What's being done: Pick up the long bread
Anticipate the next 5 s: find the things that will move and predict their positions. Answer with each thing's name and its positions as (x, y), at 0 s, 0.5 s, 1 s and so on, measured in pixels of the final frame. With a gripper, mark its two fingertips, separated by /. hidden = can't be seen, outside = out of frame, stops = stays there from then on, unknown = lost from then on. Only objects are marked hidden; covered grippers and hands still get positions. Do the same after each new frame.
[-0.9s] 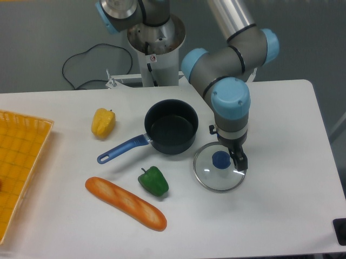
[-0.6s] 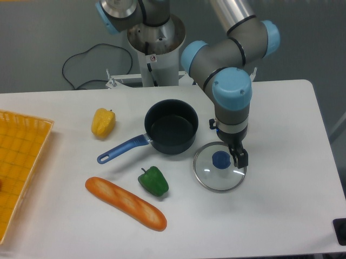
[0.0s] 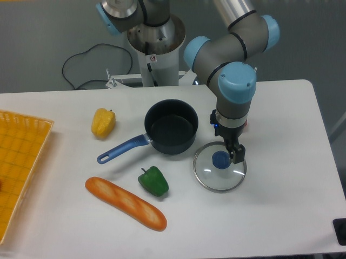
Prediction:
gripper: (232, 160)/(219, 135) (226, 160)/(206, 139) (205, 169)/(178, 155) (192, 172)/(163, 166) (178, 167)/(149, 172) (155, 178)/(124, 185) (146, 182)/(117, 190) (141, 188)/(113, 200) (141, 188)/(115, 203) (139, 191)/(113, 205) (136, 193)/(110, 207)

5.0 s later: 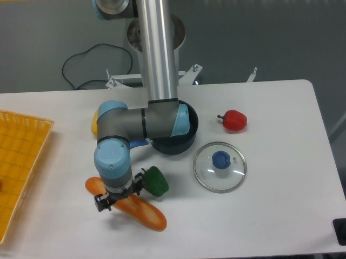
gripper: (136, 193)/(110, 207) (136, 193)/(110, 207) (135, 194)/(111, 206) (134, 194)/(111, 206) (137, 193)/(114, 206) (137, 193)/(115, 205) (137, 194)/(115, 207) (132, 198)/(121, 205) (128, 201)/(126, 202) (127, 202)/(127, 203) (124, 201)/(123, 202)

